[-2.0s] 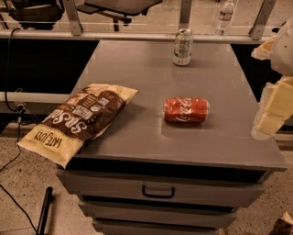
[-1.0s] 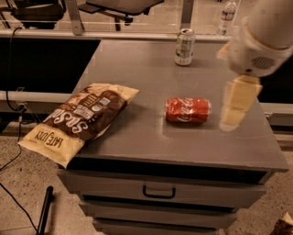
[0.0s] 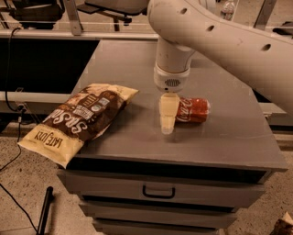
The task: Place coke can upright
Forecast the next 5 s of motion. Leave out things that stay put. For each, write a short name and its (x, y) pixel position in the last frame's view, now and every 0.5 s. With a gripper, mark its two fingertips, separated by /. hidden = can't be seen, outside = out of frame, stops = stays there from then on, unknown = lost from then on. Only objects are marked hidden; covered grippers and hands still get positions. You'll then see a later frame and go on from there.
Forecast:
red Coca-Cola can: (186, 110) (186, 110) (186, 110) (186, 110) (189, 108) (194, 105) (198, 102) (207, 95) (215, 89) (220, 86) (217, 91)
robot gripper: (167, 131)/(167, 76) (173, 132)/(173, 78) (178, 135)/(178, 81) (176, 130)/(176, 92) (178, 125)/(178, 95) (182, 120)/(181, 93) (186, 116)/(185, 92) (194, 107)/(193, 82) (202, 98)/(201, 73) (208, 93)/(207, 67) (206, 96)/(210, 72)

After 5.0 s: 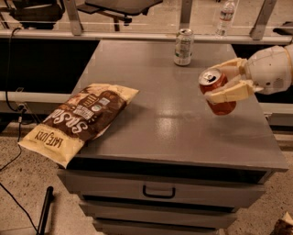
red Coca-Cola can: (217, 91) (211, 97) (211, 98) (212, 97) (215, 94) (215, 92) (210, 86) (210, 83) (211, 84) (209, 85) (207, 88)
robot gripper: (206, 96)/(210, 72) (202, 100)/(205, 77) (201, 101)/(205, 78) (202, 100)/(206, 77) (204, 97)/(209, 74) (205, 95)/(209, 73) (201, 88)/(206, 67) (202, 84)/(208, 65) (204, 83)/(210, 66) (203, 84)/(208, 66) (202, 89)/(204, 67)

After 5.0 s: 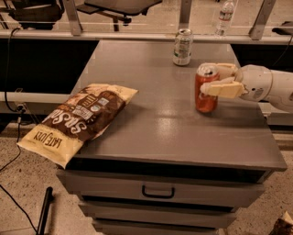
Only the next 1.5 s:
robot gripper: (202, 89)/(204, 67) (211, 99)/(208, 60) (220, 96)/(214, 49) (226, 90)/(220, 40)

